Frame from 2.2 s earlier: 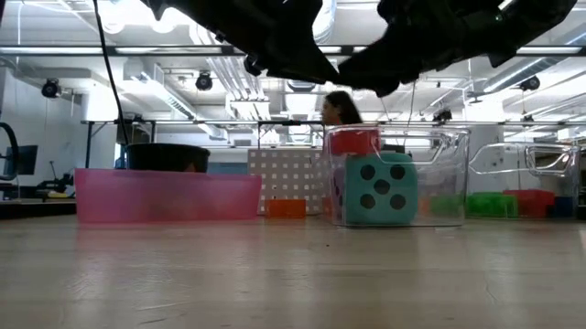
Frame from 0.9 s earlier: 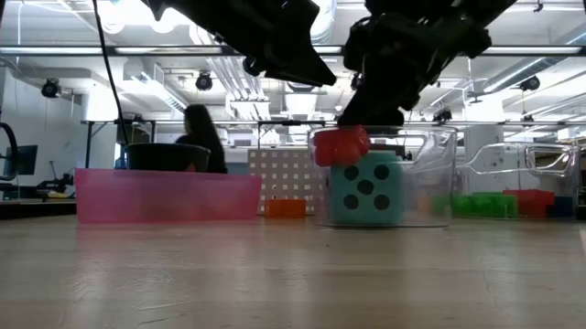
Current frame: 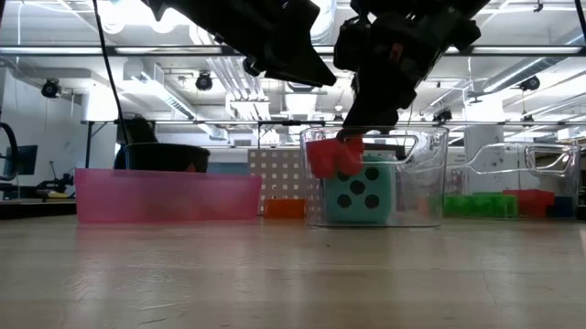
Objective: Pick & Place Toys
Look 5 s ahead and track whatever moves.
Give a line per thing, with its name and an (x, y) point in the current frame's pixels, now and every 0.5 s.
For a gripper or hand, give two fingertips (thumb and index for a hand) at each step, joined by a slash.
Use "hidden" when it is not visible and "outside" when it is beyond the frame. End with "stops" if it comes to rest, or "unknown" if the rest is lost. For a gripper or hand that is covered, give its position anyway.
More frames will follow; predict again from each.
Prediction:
red toy block: (335, 156) (383, 151) (430, 145) (478, 140) (483, 152) (485, 160) (484, 162) (483, 162) (480, 166) (470, 185) (455, 187)
robot's right gripper: (341, 139)/(341, 139) (350, 119)/(350, 119) (418, 93)/(418, 93) (476, 130)/(476, 130) (481, 146)/(481, 146) (483, 152)/(483, 152) (481, 153)/(481, 153) (481, 153)/(481, 153) (474, 152)/(474, 152) (469, 152)/(474, 152) (456, 148)/(466, 149)

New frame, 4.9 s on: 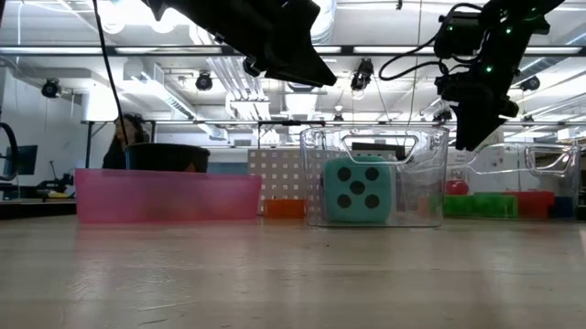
pink plastic tub: (168, 196) (168, 196) (168, 196) (168, 196) (168, 196) (163, 196) (138, 196) (123, 196) stops
black plastic pot: (168, 177) (168, 177) (168, 177) (168, 177) (168, 177) (165, 177) (155, 179) stops
robot's left gripper: (323, 83)/(334, 82) (323, 83)/(334, 82) (324, 83)/(334, 81) (323, 85)/(333, 84) (298, 120)/(306, 123) (229, 181)/(235, 188) (145, 204)/(146, 216) (260, 162)/(269, 166) (278, 167)/(284, 178) (272, 195)/(277, 207) (271, 196)/(275, 204)
robot's right gripper: (459, 149)/(469, 150) (432, 117)/(438, 123) (435, 109)/(432, 115) (428, 118)/(425, 122) stops

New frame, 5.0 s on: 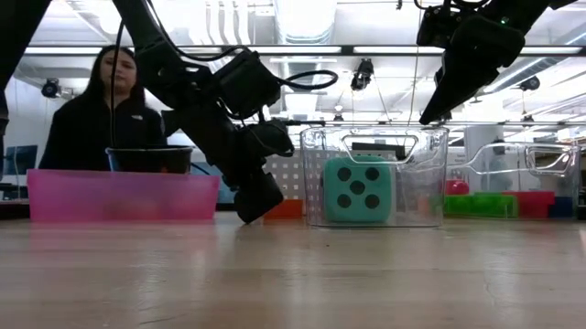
orange toy block: (283, 208) (283, 194) (282, 170) (287, 126) (297, 109) (315, 90) (334, 60) (335, 62) (334, 65) stops
hand on the right: outside outside outside outside outside outside outside outside outside (150, 46)/(152, 36) (132, 51)/(137, 43)
robot's left gripper: (271, 196)/(275, 205) (272, 197)/(272, 197) (270, 171)/(270, 172) (274, 126)/(274, 126) (282, 113)/(282, 113) (302, 99)/(302, 99) (321, 70)/(321, 70) (320, 73)/(320, 73) (318, 78)/(318, 78) stops
robot's right gripper: (425, 119)/(423, 123) (425, 119)/(423, 123) (425, 119)/(423, 123) (415, 115)/(413, 120) (391, 100)/(391, 102) (382, 81)/(375, 83) (357, 79)/(352, 81) (331, 74)/(327, 76) (325, 82)/(321, 83) stops

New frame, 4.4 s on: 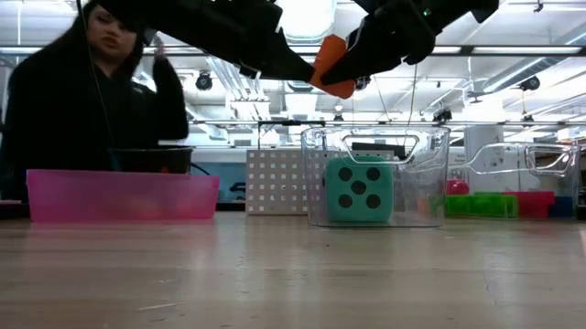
orange toy block: (332, 67) (332, 67) (332, 67) (332, 68) (332, 69) (340, 76) (372, 75) (424, 79) (459, 101) (472, 127) (473, 147)
hand on the right: (153, 45)/(154, 35) (134, 50)/(139, 42) (115, 56)/(124, 49) (126, 61)/(133, 52) (131, 64)/(134, 53) (133, 65)/(136, 54) (133, 66)/(134, 54) (129, 65)/(132, 53) stops
robot's left gripper: (318, 78)/(318, 78) (318, 77)/(318, 77) (318, 78)/(318, 78) (318, 78)/(319, 77) (317, 78)/(319, 77) (314, 80)/(320, 78) (309, 88)/(317, 87) stops
robot's right gripper: (324, 81)/(320, 82) (325, 81)/(320, 82) (324, 81)/(321, 82) (324, 81)/(321, 82) (325, 82)/(321, 83) (328, 87)/(324, 88) (363, 92)/(358, 93) (417, 92)/(414, 92) (453, 115)/(452, 112) (466, 139)/(470, 134) (468, 161)/(472, 156)

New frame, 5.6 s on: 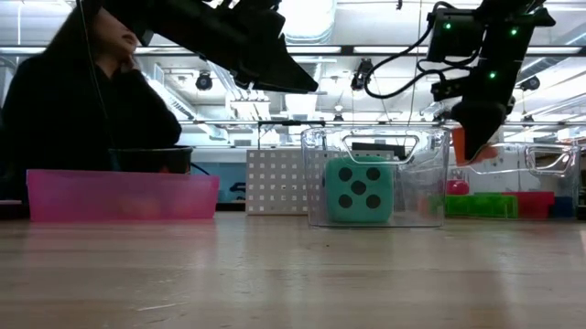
orange toy block: (473, 147) (477, 149) (473, 174) (481, 194) stops
hand on the left: outside outside outside outside outside outside outside outside outside (71, 75)/(75, 90) (72, 87)/(83, 101)
hand on the right: (124, 69)/(131, 57) (126, 71)/(134, 59) (159, 83)/(159, 74) (158, 77)/(155, 69) (148, 68)/(146, 58) (151, 70)/(149, 61) (157, 77)/(156, 71) outside outside outside outside
robot's left gripper: (308, 90)/(316, 88) (308, 91)/(316, 88) (308, 90)/(316, 88) (308, 90)/(316, 88) (308, 90)/(316, 88) (305, 103)/(313, 96) (272, 79)/(255, 65) (68, 117)/outside outside outside outside
robot's right gripper: (468, 158)/(472, 154) (471, 161)/(476, 158) (463, 162)/(473, 158) (459, 166)/(473, 158) (431, 133)/(437, 133) (442, 115)/(435, 120) (437, 112)/(432, 118) stops

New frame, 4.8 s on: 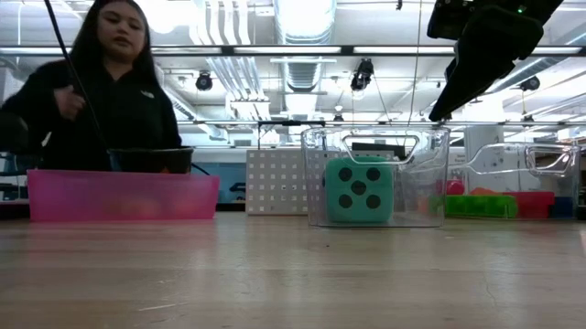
red toy block: hidden hidden (68, 138) (266, 53) (319, 57) (321, 61) (321, 60) (321, 58) stops
clear plastic bin: (375, 176) (375, 176) (375, 176) (375, 176) (367, 176) (363, 176) stops
robot's left gripper: outside outside outside (291, 79)/(295, 71) (322, 82)/(325, 76) (319, 87)/(323, 81) (321, 85)/(325, 79) (322, 81)/(327, 75) stops
robot's right gripper: (436, 113)/(432, 120) (435, 112)/(432, 119) (426, 104)/(424, 115) (398, 93)/(393, 103) (386, 127)/(371, 125) (360, 95)/(352, 98) (333, 54)/(328, 61) (328, 53)/(327, 64) (327, 52)/(326, 61) (328, 41)/(323, 51) (327, 44)/(323, 51)

